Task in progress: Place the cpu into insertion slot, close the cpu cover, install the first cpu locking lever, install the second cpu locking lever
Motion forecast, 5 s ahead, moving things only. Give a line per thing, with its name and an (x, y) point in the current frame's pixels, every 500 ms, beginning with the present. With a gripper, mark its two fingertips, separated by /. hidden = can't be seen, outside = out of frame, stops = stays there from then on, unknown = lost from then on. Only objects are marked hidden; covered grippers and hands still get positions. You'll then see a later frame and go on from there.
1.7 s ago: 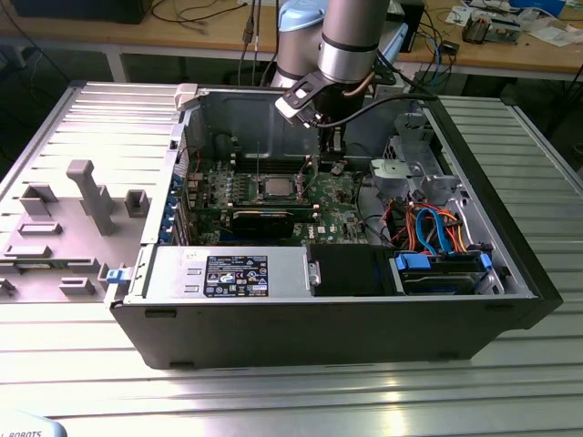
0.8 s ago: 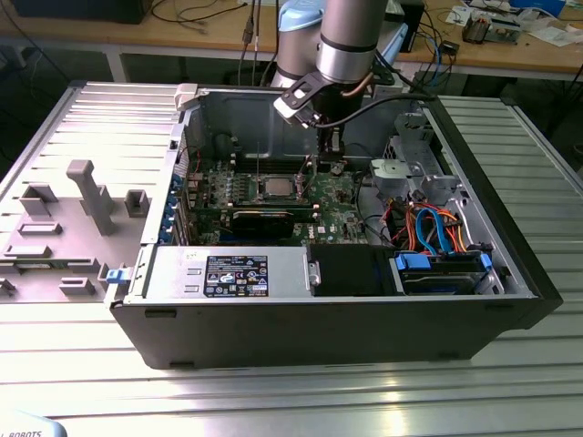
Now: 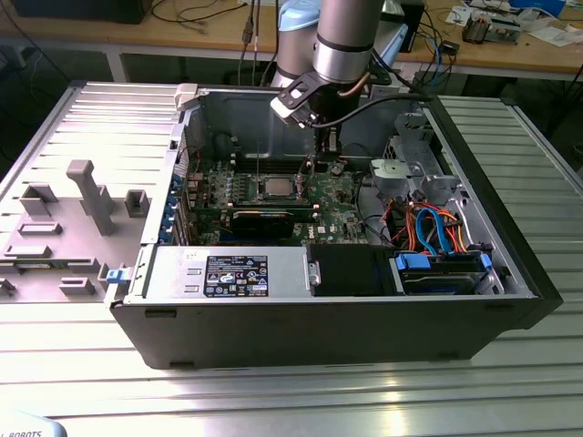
metal CPU socket cover: (305, 176) (304, 175) (303, 175) (302, 175) (301, 175) (301, 175) (300, 175) (299, 175) (291, 180) (280, 187) (280, 187)
gripper: (320, 170)/(320, 170) (318, 170)/(318, 170) (316, 170)/(316, 170) (315, 170)/(315, 169) (313, 170)/(313, 169) (312, 170)/(312, 169) (310, 170)/(310, 169) (309, 170)/(309, 169) stops

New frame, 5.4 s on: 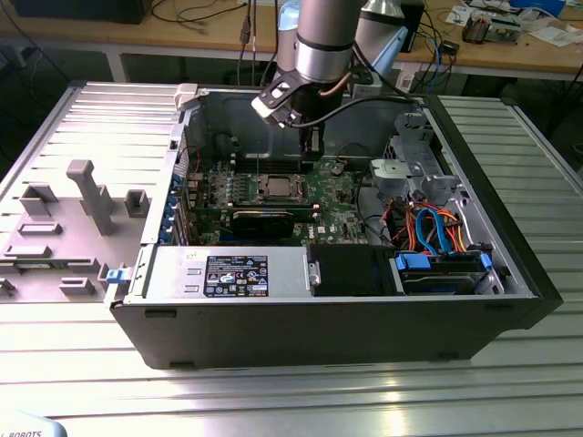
gripper: (305, 170)/(305, 170) (300, 172)/(300, 171) (299, 173)/(299, 173) (298, 175)/(298, 175) (297, 177)/(297, 176) (296, 178)/(296, 178) (295, 178)/(295, 178) (292, 179)/(292, 179) (287, 180)/(287, 180) (282, 181)/(282, 180) (276, 182)/(276, 182)

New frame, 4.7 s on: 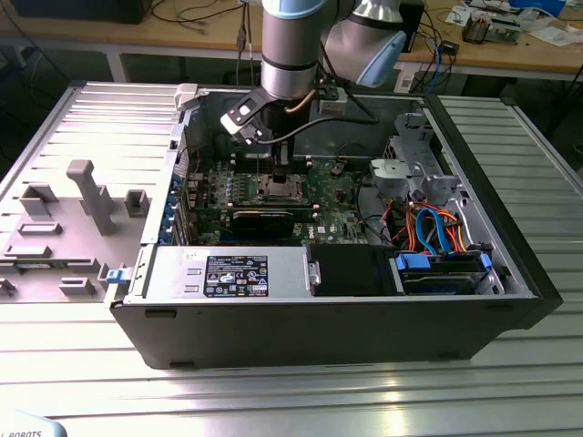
gripper: (279, 181)/(279, 181) (274, 183)/(274, 183) (268, 184)/(268, 184) (268, 187)/(268, 186) (267, 186)/(267, 186) (270, 186)/(270, 186) (282, 186)/(282, 186) stops

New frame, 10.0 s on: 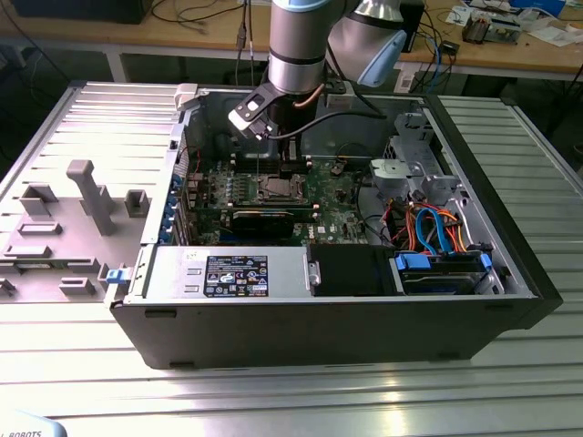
gripper: (285, 177)/(285, 177) (285, 175)/(285, 175) (285, 172)/(285, 172) (285, 169)/(285, 169) (286, 166)/(286, 165) stops

